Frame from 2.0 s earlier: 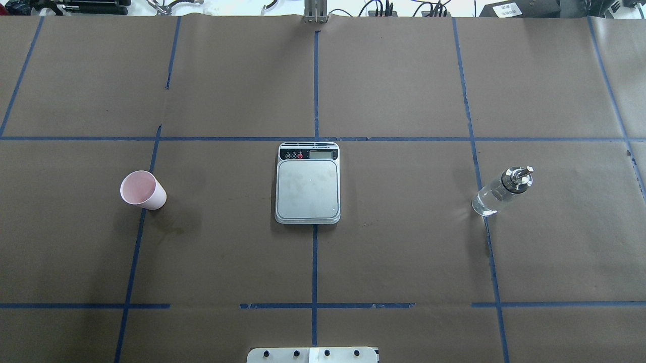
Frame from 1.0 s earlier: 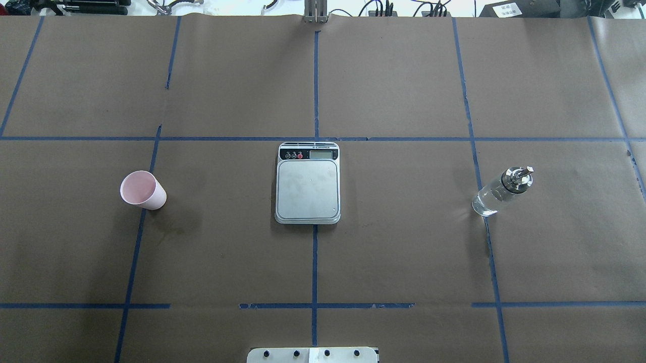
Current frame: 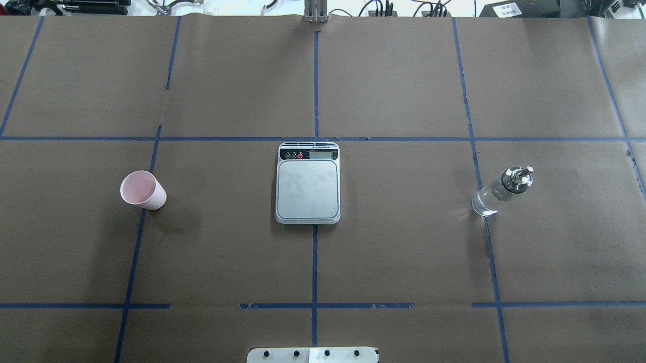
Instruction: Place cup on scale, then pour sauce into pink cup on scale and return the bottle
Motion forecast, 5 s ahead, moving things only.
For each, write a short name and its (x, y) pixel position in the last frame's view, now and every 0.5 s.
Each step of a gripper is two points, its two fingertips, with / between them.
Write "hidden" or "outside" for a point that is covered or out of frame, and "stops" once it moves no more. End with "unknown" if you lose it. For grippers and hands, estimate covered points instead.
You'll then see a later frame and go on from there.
pink cup: (143, 190) (143, 190) (143, 190) (144, 190) (144, 190) (147, 188) (198, 172) (271, 165) (298, 168) stops
robot's left gripper: outside (12, 104)/(48, 109) (80, 146)/(106, 145) (104, 173)/(130, 174) (114, 184)/(134, 185) (127, 184)/(128, 184) (175, 162)/(176, 162) (260, 164)/(260, 163) (279, 165)/(280, 165) (280, 171)/(283, 170) (253, 163)/(289, 163)

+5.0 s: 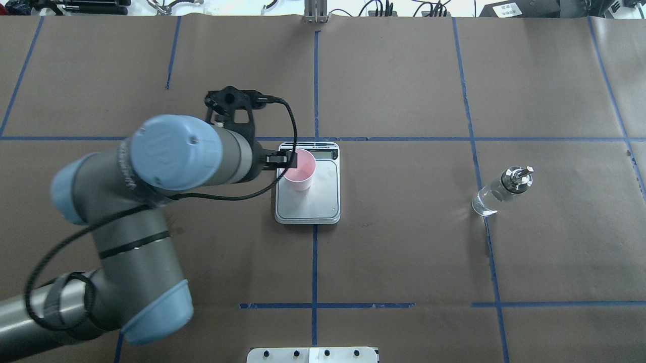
robot's left gripper: (248, 161)/(286, 162) (135, 128)/(179, 145) outside outside outside outside outside stops
robot's right gripper: outside (601, 111)/(636, 102) (514, 138)/(556, 135) (503, 165)/(549, 162) (525, 177)/(570, 172) (520, 180)/(563, 173) (510, 189)/(551, 182) (503, 196)/(542, 190) (489, 198)/(527, 192) (480, 198)/(518, 192) (480, 198)/(517, 191)

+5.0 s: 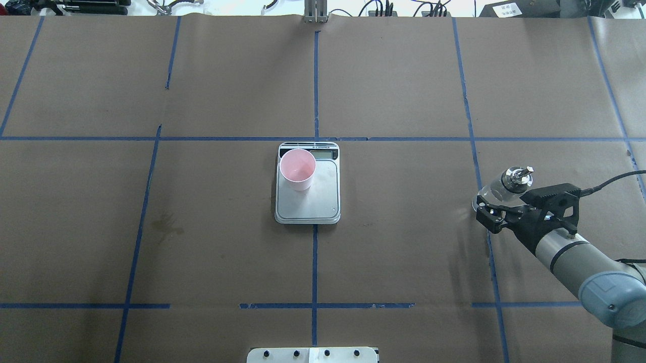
clear glass bottle with metal spout: (502, 192) (502, 192) (500, 189) (489, 178) (465, 158) (430, 132) (406, 120) (384, 112) (375, 114) (372, 120) (369, 121)
robot's right gripper: (480, 197)/(517, 191) (482, 194)/(518, 188) (484, 185)/(511, 180) (481, 176)/(508, 172) (453, 155)/(482, 150) (425, 131)/(455, 120) (386, 114)/(412, 100) (368, 112)/(391, 98) (366, 114)/(388, 98) (362, 123)/(376, 106) (362, 127)/(367, 110)

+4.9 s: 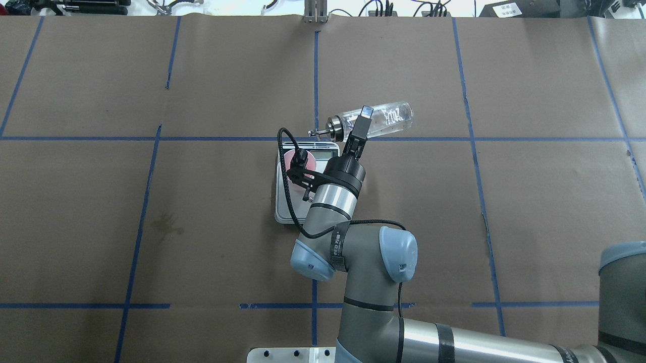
clear glass bottle with metal spout: (369, 121) (367, 121) (365, 121) (365, 121) (367, 121) (367, 121) (367, 121) (366, 120) (361, 123) (351, 132) (346, 137)
robot's right gripper: (362, 126)/(368, 109) (357, 128)/(361, 112) (357, 126)/(360, 111) (359, 126)/(361, 111) (361, 126)/(363, 112) (361, 126)/(362, 111) (361, 126)/(362, 111) (361, 126)/(363, 111) (354, 126)/(359, 111) (343, 137)/(360, 123) (322, 135)/(349, 121)

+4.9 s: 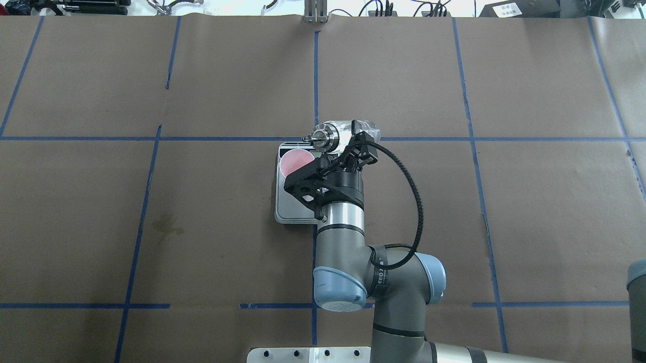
clear glass bottle with metal spout: (345, 136) (350, 139) (369, 145) (416, 153) (458, 161) (472, 164) (482, 166) (482, 167) (482, 167) stops
robot's right gripper: (324, 136)/(350, 122) (333, 132)/(363, 119) (360, 144)/(390, 136) (409, 146)/(439, 144) (447, 154)/(476, 157) (465, 158)/(493, 162) (470, 159)/(498, 162) (470, 160)/(498, 163) (469, 160)/(497, 163) (468, 161)/(497, 164) (463, 162)/(503, 166)

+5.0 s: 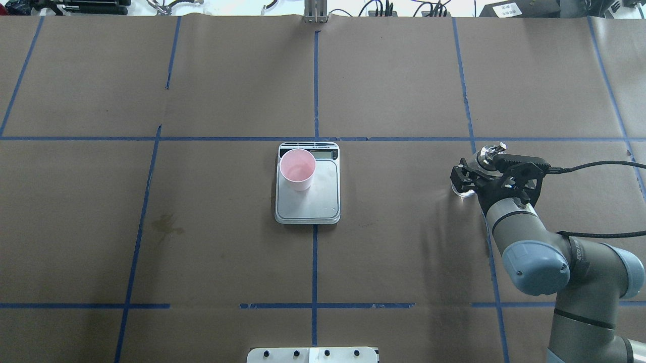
robot's right gripper: (463, 162)/(503, 166) (463, 158)/(504, 162) (465, 163)/(506, 166) (470, 185)/(512, 185) (489, 199)/(531, 199) (516, 196)/(561, 193) (556, 163)/(604, 156) (599, 138)/outside (642, 117)/outside outside outside

